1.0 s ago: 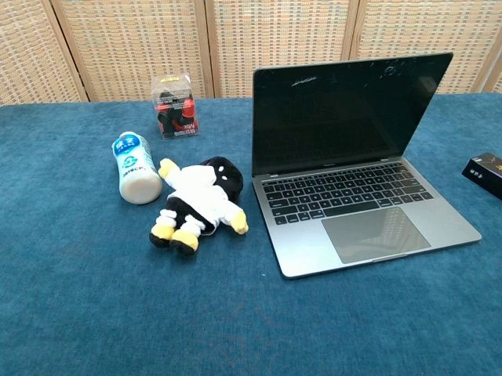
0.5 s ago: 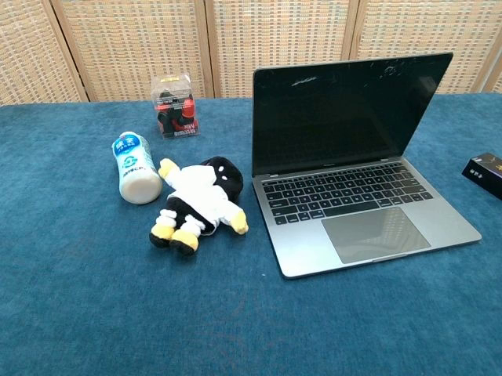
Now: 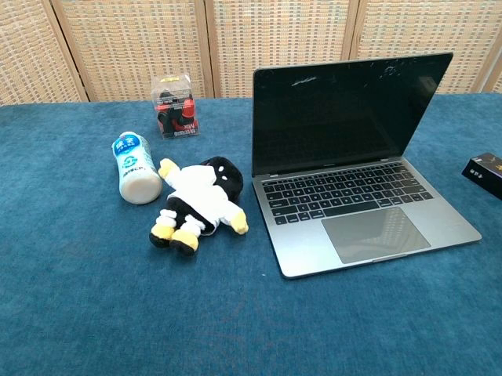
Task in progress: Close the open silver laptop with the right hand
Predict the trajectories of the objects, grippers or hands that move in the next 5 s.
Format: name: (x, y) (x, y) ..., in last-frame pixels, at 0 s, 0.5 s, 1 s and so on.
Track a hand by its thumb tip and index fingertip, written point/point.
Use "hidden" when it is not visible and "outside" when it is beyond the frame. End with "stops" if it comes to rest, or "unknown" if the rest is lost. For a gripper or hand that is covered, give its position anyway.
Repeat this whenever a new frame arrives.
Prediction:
silver laptop: (355, 164) (355, 164) (355, 164) (357, 170) (361, 195) (362, 212) stops
right robot hand: outside (431, 34)/(378, 22) (409, 66)/(364, 53) (416, 79)/(376, 74) (445, 120)/(397, 123) (468, 171)/(415, 172) (468, 209)/(416, 198) (459, 228)/(410, 211) (456, 220)/(407, 209) (456, 197)/(405, 189) outside

